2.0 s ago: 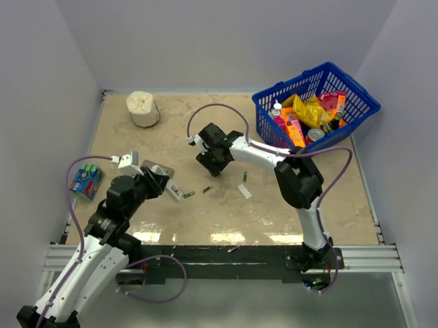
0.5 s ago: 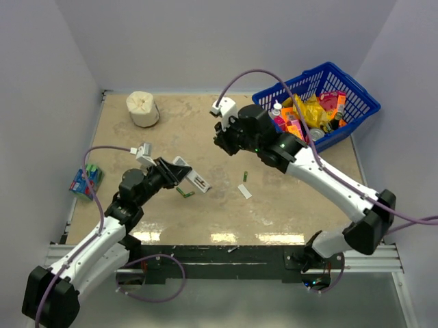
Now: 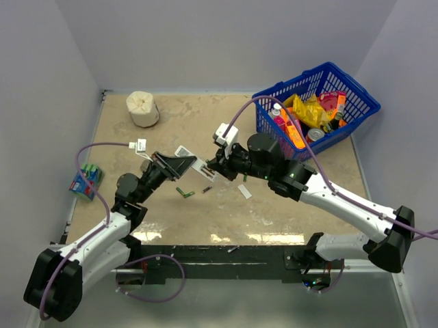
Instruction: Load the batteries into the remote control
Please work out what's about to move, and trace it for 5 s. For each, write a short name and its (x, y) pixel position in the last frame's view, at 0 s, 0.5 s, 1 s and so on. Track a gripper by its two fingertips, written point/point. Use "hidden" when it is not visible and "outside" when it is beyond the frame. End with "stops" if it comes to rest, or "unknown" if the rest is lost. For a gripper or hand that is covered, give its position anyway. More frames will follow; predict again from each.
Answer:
robot's right gripper: (209, 163)/(209, 163) (205, 162)/(205, 162) (203, 165)/(204, 164) (203, 167)/(203, 166) (202, 168)/(203, 166) (203, 169)/(204, 167) (203, 169)/(203, 167) (203, 168)/(203, 166) (202, 167)/(203, 165) (202, 171)/(204, 168) (203, 174)/(206, 167)

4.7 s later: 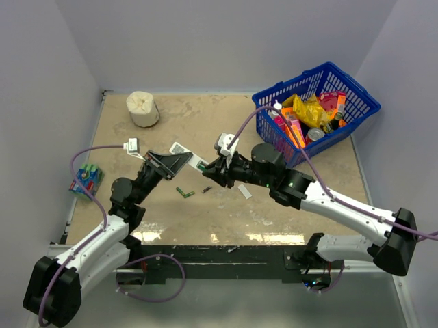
robot's right gripper: (203, 172)/(205, 168) (203, 176)/(208, 165) (204, 162)/(212, 150) (201, 162)/(205, 155) (200, 165)/(203, 158) (200, 166)/(204, 158) (199, 164)/(204, 154) (201, 160)/(204, 154) (201, 161)/(204, 156) (202, 162)/(203, 160) (206, 160)/(207, 158)

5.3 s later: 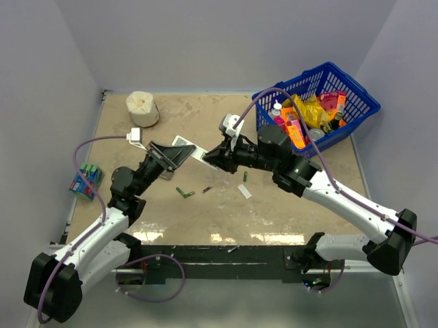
robot's right gripper: (205, 156)/(206, 154) (203, 154)/(204, 152) (203, 157)/(204, 155) (203, 158)/(205, 155) (203, 161)/(206, 155) (207, 156)/(212, 145) (206, 151)/(209, 145) (206, 157)/(209, 151) (204, 158)/(206, 153) (204, 157)/(205, 155) (204, 159)/(205, 158)

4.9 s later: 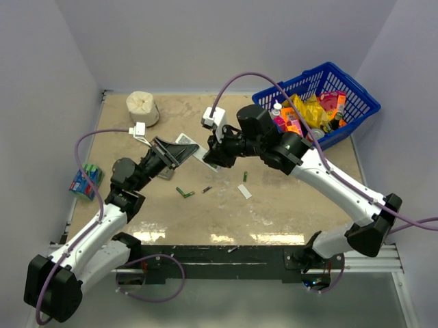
robot's right gripper: (204, 159)/(205, 158) (205, 161)/(205, 160) (210, 167)/(210, 166) (210, 168)/(210, 168) (209, 169)/(210, 166) (215, 170)/(224, 149) (207, 171)/(212, 153) (205, 167)/(208, 154) (204, 166)/(206, 157) stops

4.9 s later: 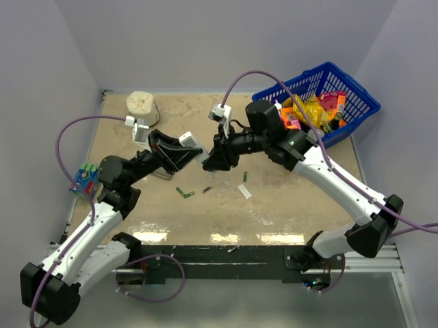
white remote control: (198, 151) (195, 148) (178, 164) (175, 172) (177, 174) (178, 175) (184, 174) (197, 172) (201, 169) stops
green battery: (207, 163) (204, 160) (187, 173) (183, 181) (185, 184) (185, 184) (192, 184) (204, 182) (209, 178) stops
green battery: (245, 176) (245, 176) (245, 176) (245, 176) hidden hidden hidden (233, 155) (221, 169) (215, 175) (214, 174)
robot's left gripper: (200, 145)/(202, 148) (196, 140)/(199, 143) (174, 157)/(178, 157) (171, 165)/(175, 165) (173, 167)/(177, 167) (174, 168)/(178, 167) (180, 166)/(184, 166) (196, 163)/(198, 163) (201, 160)/(202, 160) stops
robot's right gripper: (203, 165)/(205, 160) (203, 161)/(212, 146) (219, 150)/(239, 137) (240, 171)/(253, 169) (242, 178)/(248, 178) (243, 178)/(247, 178) (248, 177)/(248, 177) (230, 155)/(230, 155) (220, 174)/(220, 174) stops

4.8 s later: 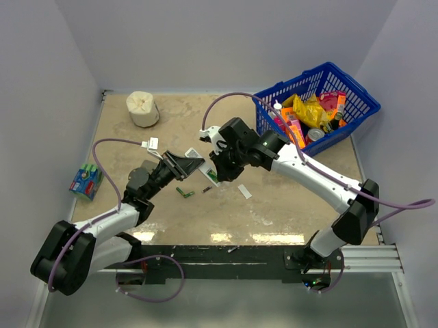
robot's right gripper: (220, 178)/(220, 178) (219, 177)/(219, 176) (217, 177)/(220, 174) (216, 175)/(219, 172) (214, 165)/(224, 153) (224, 179)/(232, 164) (220, 180)/(227, 167) (218, 179)/(224, 166) (220, 177)/(228, 163) (218, 175)/(225, 166) (218, 174)/(222, 169)

